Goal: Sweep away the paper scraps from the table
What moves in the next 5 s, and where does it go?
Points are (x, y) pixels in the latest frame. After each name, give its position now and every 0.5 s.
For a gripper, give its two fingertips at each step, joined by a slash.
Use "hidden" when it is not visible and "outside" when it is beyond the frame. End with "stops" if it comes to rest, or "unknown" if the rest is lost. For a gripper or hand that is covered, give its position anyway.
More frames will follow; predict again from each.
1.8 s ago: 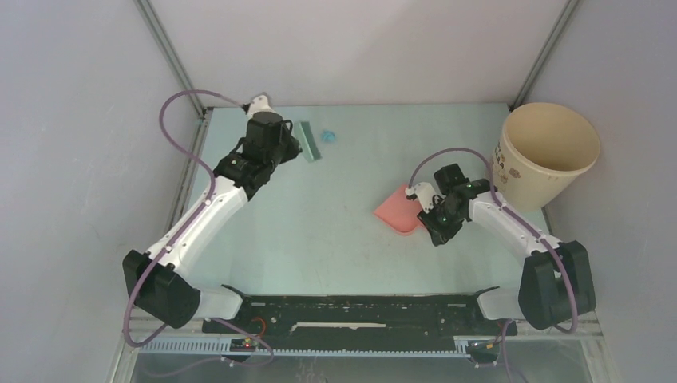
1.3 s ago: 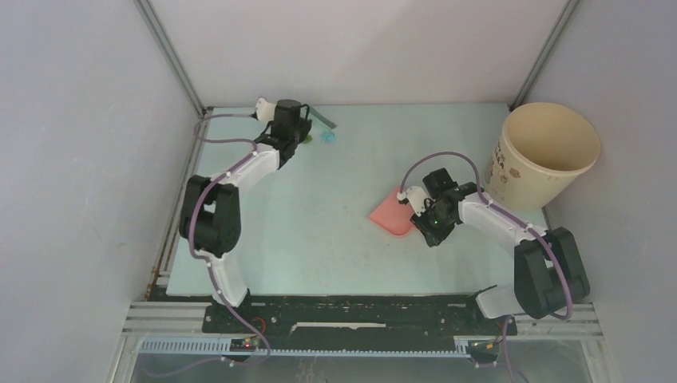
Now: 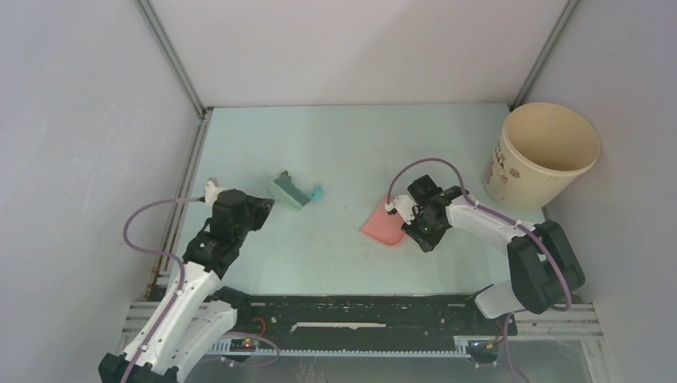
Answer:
green hand brush: (286, 193) (278, 180) (303, 160) (311, 178) (364, 193) (323, 170) (311, 188) (349, 211) (355, 204) (322, 204) (313, 202)
pink dustpan: (388, 224) (389, 227) (390, 229) (391, 231) (390, 233) (388, 234) (388, 234) (388, 234) (388, 233) (391, 216) (402, 184)
blue paper scrap: (317, 194) (317, 194) (317, 194) (317, 194) (373, 226) (369, 225) (369, 225) (385, 238) (389, 241) (391, 226) (403, 197)
green paper scrap: (285, 175) (286, 177) (286, 177) (294, 192) (289, 194) (289, 194) (307, 199) hidden hidden hidden (421, 172)
robot's left gripper: (271, 201)/(271, 201) (274, 168)/(274, 168) (277, 149)/(277, 149) (320, 168)/(320, 168) (361, 183)/(361, 183) (297, 167)/(297, 167) (301, 185)/(301, 185) (358, 200)/(358, 200) (353, 191)/(353, 191) (317, 191)/(317, 191) (307, 193)/(307, 193)
robot's right gripper: (424, 250)/(429, 243) (425, 251)/(429, 244) (427, 253)/(431, 246) (429, 253)/(432, 246) (429, 255)/(433, 248) (427, 256)/(430, 250) (426, 256)/(430, 250) (426, 256)/(429, 249) (426, 255)/(430, 249) (428, 245)/(432, 239) (431, 219)/(436, 213)

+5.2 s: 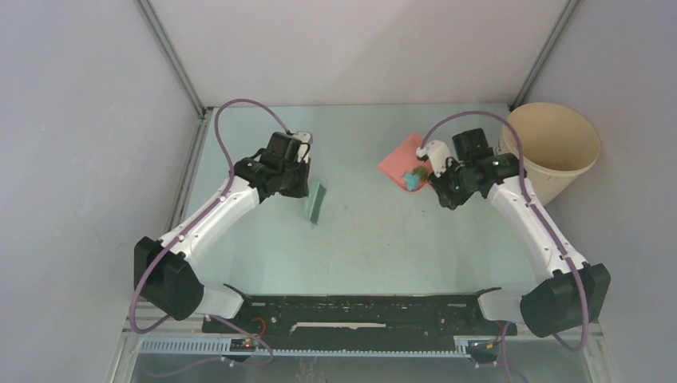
green hand brush: (313, 200) (316, 206) (318, 209) (320, 211) (321, 211) (322, 211) (321, 210) (318, 207) (328, 200) (336, 199) (336, 208)
pink dustpan: (409, 165) (485, 124) (543, 112) (584, 111) (597, 114) (592, 114) (538, 116) (436, 169) (406, 200) (389, 219) (391, 216)
blue paper scrap: (411, 181) (483, 141) (538, 134) hidden hidden hidden hidden hidden hidden hidden hidden
green paper scrap: (421, 172) (496, 136) hidden hidden hidden hidden hidden hidden hidden hidden hidden
robot's left gripper: (306, 191)/(306, 191) (308, 195)/(308, 195) (309, 197)/(309, 197) (310, 197)/(310, 197) (310, 197)/(310, 197) (310, 197)/(310, 197) (311, 197)/(311, 197) (308, 194)/(308, 194) (315, 189)/(315, 189) (322, 195)/(322, 195) (310, 207)/(318, 202)
robot's right gripper: (443, 204)/(449, 198) (507, 173)/(516, 169) (576, 164)/(587, 159) (640, 133)/(648, 122) (632, 138)/(635, 126) (635, 142)/(639, 131) (585, 114)/(591, 103) (478, 186)/(481, 177) (431, 240)/(434, 233) (423, 241)/(427, 234) (422, 240)/(438, 218)

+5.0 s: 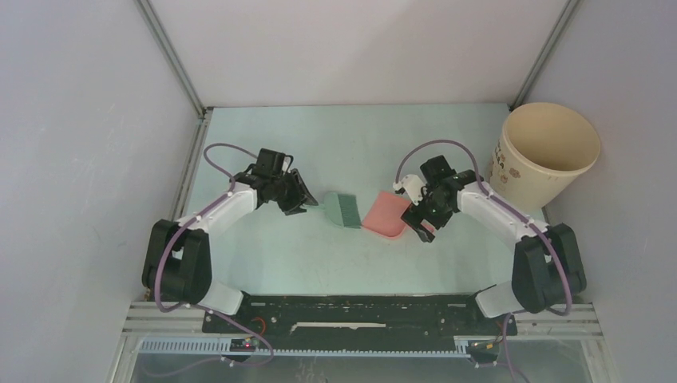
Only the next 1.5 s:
robot's left gripper: (307, 209)/(316, 203) (285, 218)/(301, 213) (267, 170)/(298, 165) (263, 173)/(293, 171)
robot's right gripper: (424, 239)/(440, 217) (443, 193)/(471, 179) (427, 177)/(454, 166) (414, 192)/(437, 182)

